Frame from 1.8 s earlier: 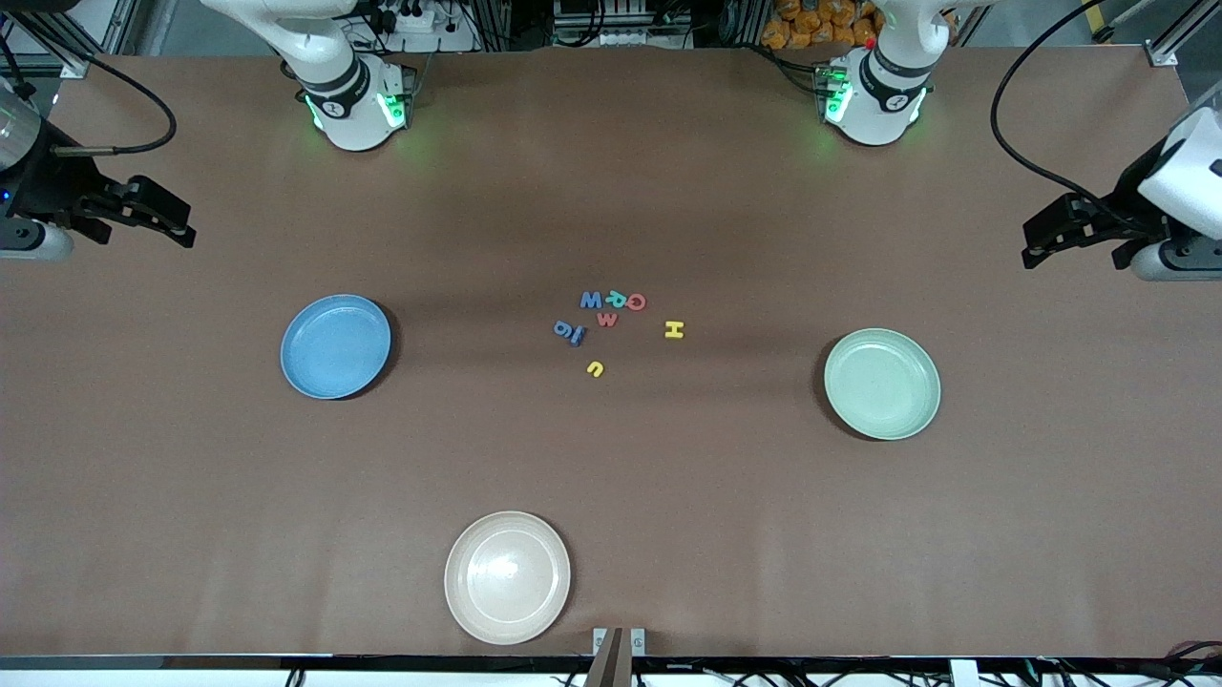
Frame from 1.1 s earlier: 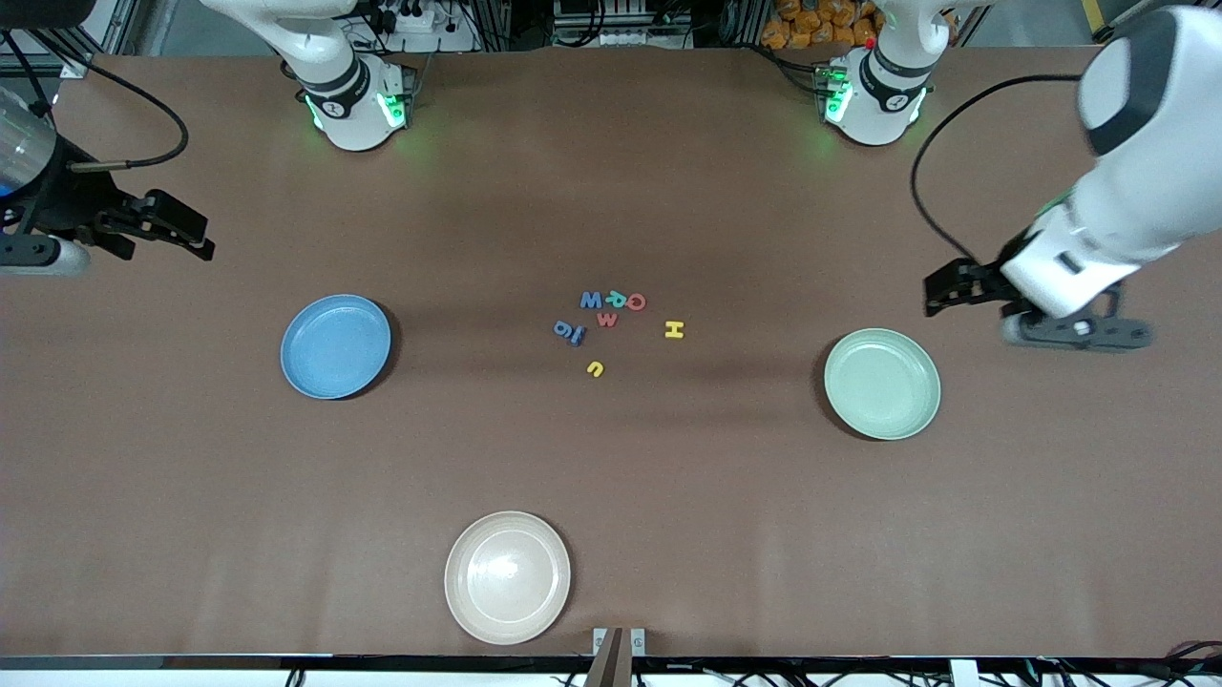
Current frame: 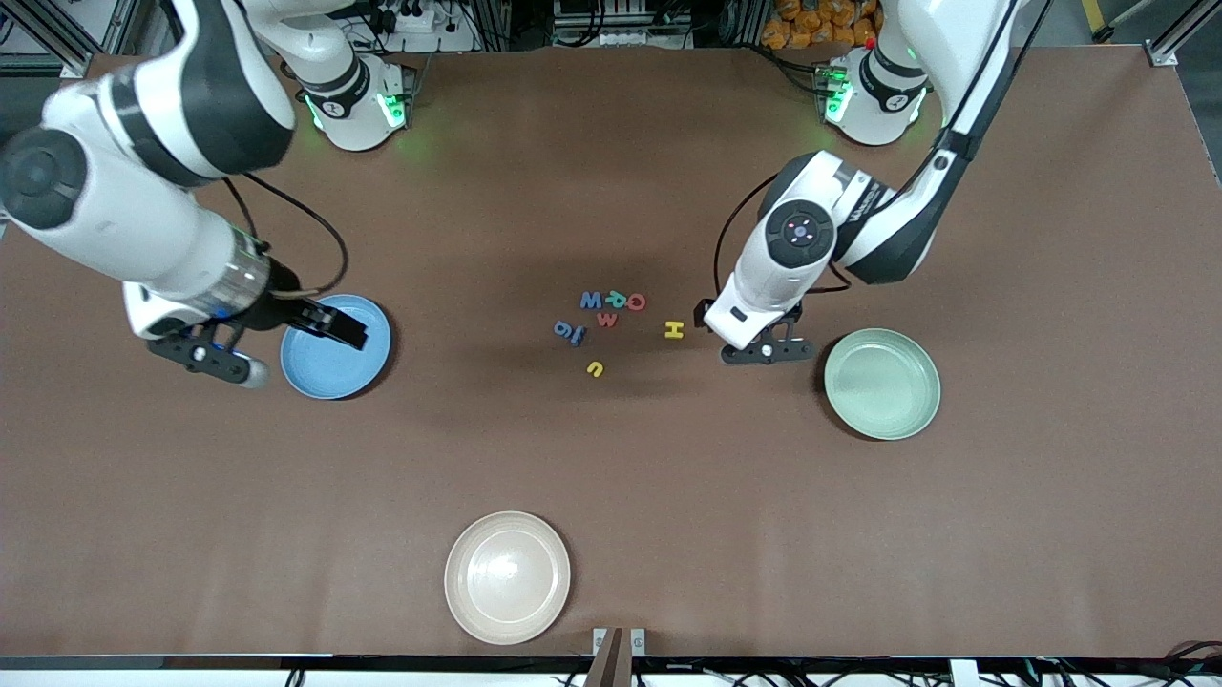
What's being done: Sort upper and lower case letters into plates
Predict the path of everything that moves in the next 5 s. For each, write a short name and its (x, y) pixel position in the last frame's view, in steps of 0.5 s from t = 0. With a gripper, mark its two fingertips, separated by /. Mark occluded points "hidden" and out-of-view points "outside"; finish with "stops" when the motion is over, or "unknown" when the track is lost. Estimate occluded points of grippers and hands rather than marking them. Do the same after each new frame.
yellow letter H: (674, 330) hidden hidden hidden hidden hidden hidden hidden hidden hidden (905, 405)
robot's left gripper: (711, 329)/(765, 325) (677, 342)/(728, 337) (662, 332)/(709, 328) (661, 336)/(703, 331) (664, 337)/(699, 332) (673, 340)/(689, 337) (740, 370)/(758, 367) (872, 388)/(892, 385) (913, 387)/(932, 382) (914, 390)/(953, 381) (908, 367)/(954, 354)
robot's right gripper: (308, 324)/(365, 343) (418, 343)/(470, 367) (473, 353)/(522, 377) (479, 352)/(528, 376) (481, 352)/(529, 375) (483, 352)/(530, 375) (494, 351)/(541, 375) (552, 346)/(598, 366) (572, 362)/(617, 381) stops

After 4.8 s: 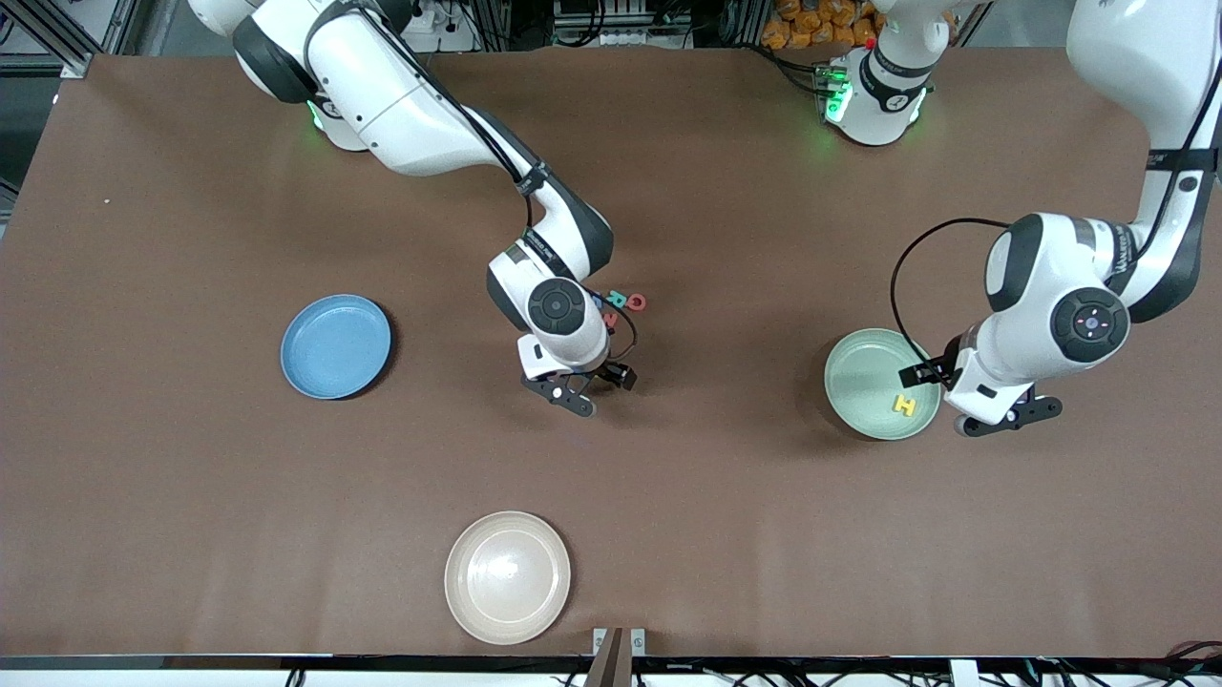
robot's left gripper: (912, 379)/(960, 366) (882, 357)/(929, 341) (827, 343)/(870, 321) (797, 341)/(837, 315) (765, 343)/(802, 319) (729, 352)/(759, 322) (690, 351)/(710, 317) (664, 344)/(681, 311) (646, 339)/(663, 308) (628, 334)/(644, 306) (624, 336)/(640, 309)
robot's right gripper: (576, 360)/(619, 381) (580, 361)/(615, 380) (585, 359)/(616, 376) (594, 364)/(607, 371) (595, 366)/(607, 372) (531, 366)/(545, 372) (410, 357)/(424, 362) (349, 349)/(362, 353) (336, 342)/(353, 347) (322, 337)/(368, 350) (352, 336)/(398, 354)

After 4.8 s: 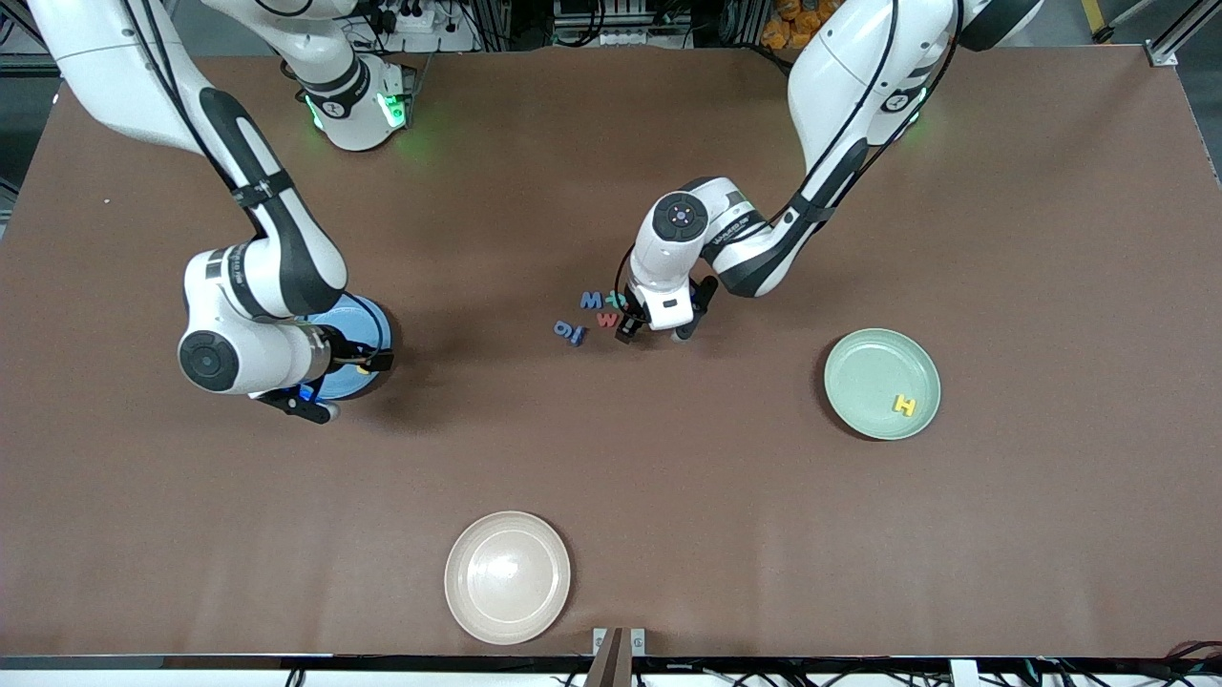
robot's left gripper: (626, 337)/(641, 310) (623, 334)/(638, 308) (628, 334)/(643, 308) (632, 328)/(647, 302) (634, 323)/(648, 297) (629, 318)/(642, 293) (629, 318)/(641, 295) (630, 315)/(638, 300) (640, 340)/(650, 326) (681, 364)/(693, 350) (761, 388)/(774, 373)
robot's right gripper: (341, 337)/(387, 354) (377, 333)/(422, 355) (408, 329)/(452, 351) (445, 330)/(488, 354) (455, 331)/(498, 354) (456, 331)/(499, 355) (456, 331)/(499, 355) (456, 332)/(499, 355) (458, 332)/(501, 355) (524, 321)/(570, 337) (541, 321)/(586, 335)

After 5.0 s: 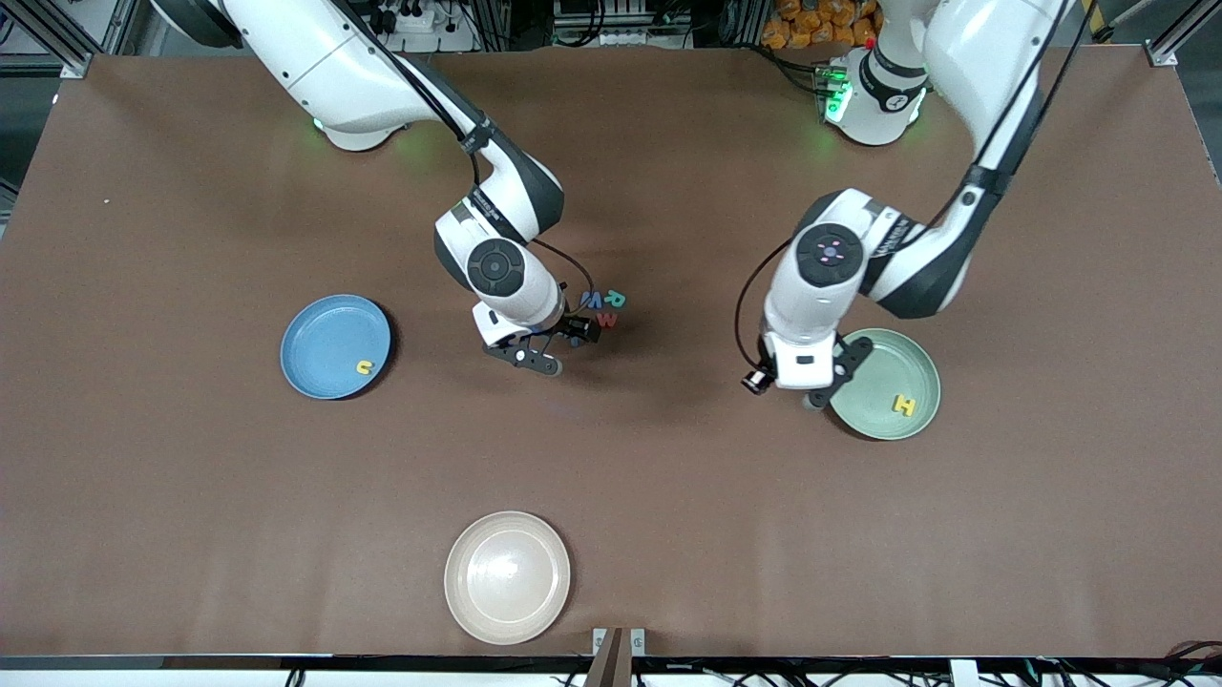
blue lowercase m: (577, 336) hidden hidden hidden hidden hidden hidden hidden hidden hidden (349, 353)
robot's left gripper: (758, 387)/(771, 373) (834, 397)/(849, 383) (877, 401)/(893, 388) (889, 399)/(906, 387) (882, 395)/(898, 383) (869, 402)/(907, 375) (832, 396)/(873, 366) (771, 377)/(811, 345) (726, 357)/(762, 321) (694, 345)/(725, 306) (671, 343)/(699, 302)
robot's right gripper: (541, 321)/(586, 335) (560, 327)/(604, 341) (569, 328)/(601, 338) (565, 329)/(593, 338) (569, 331)/(588, 337) (572, 338)/(576, 339) (556, 347)/(560, 349) (441, 354)/(446, 356) (349, 349)/(354, 351) (334, 346)/(339, 348) (316, 341)/(351, 354)

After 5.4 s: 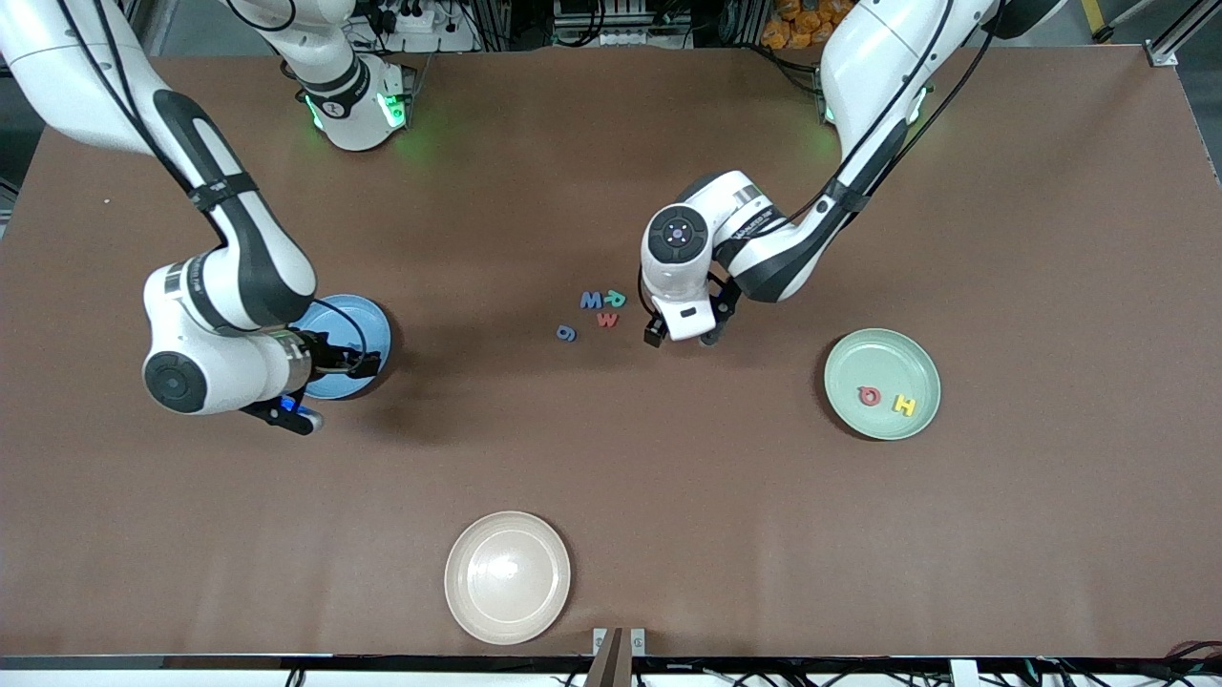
robot's left gripper: (661, 335)/(682, 291) (643, 324)/(661, 281) (630, 319)/(649, 277) (626, 321)/(645, 280) (621, 318)/(641, 277) (618, 314)/(638, 274) (614, 315)/(634, 275) (614, 315)/(630, 279) (617, 309)/(623, 297) (632, 343)/(638, 330) (683, 374)/(691, 362)
robot's right gripper: (328, 338)/(376, 356) (377, 341)/(424, 363) (415, 344)/(459, 369) (424, 345)/(467, 370) (424, 345)/(467, 370) (424, 345)/(467, 370) (424, 345)/(467, 370) (424, 345)/(467, 370) (424, 345)/(467, 370) (425, 345)/(468, 370) (496, 325)/(541, 346)

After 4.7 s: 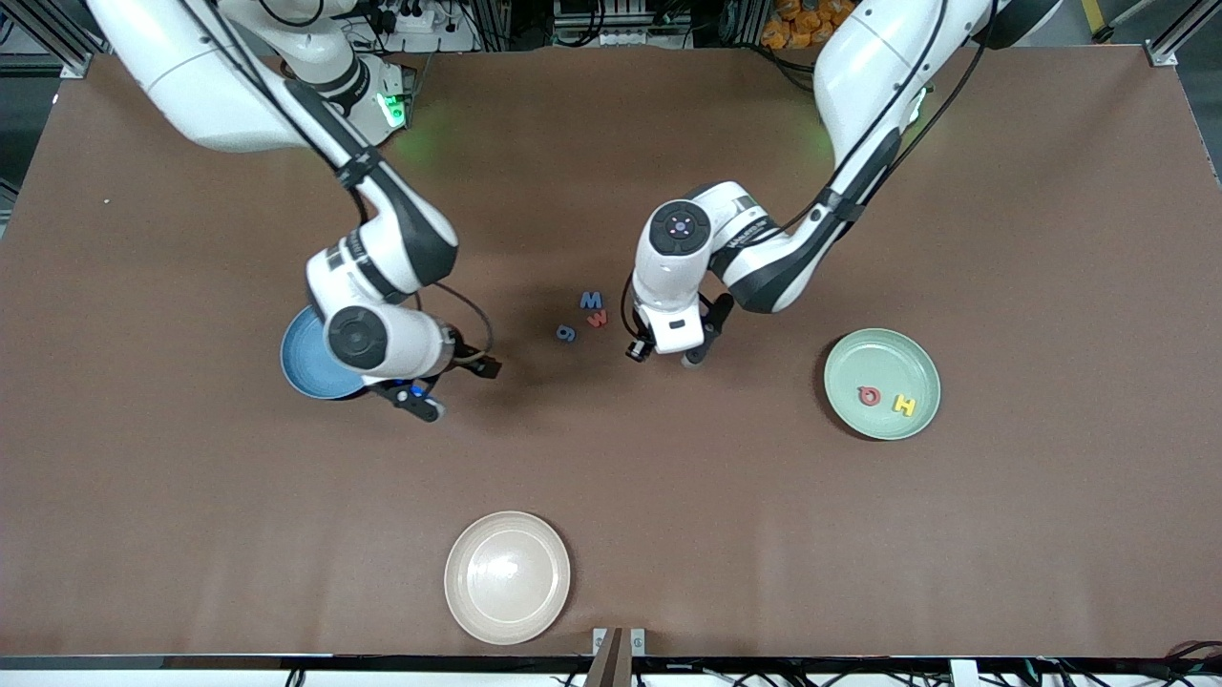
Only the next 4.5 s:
robot's left gripper: (644, 352)/(651, 340) (716, 385)/(725, 373) (798, 393)/(809, 382) (893, 386)/(906, 377) (901, 380)/(914, 371) (893, 387)/(925, 364) (866, 390)/(908, 358) (832, 387)/(874, 354) (821, 390)/(863, 354) (815, 387)/(858, 351)
robot's right gripper: (444, 339)/(488, 363) (513, 320)/(558, 340) (531, 323)/(577, 338) (541, 322)/(586, 335) (544, 321)/(589, 332) (541, 324)/(586, 335) (542, 325)/(585, 336) (550, 328)/(581, 336) stops

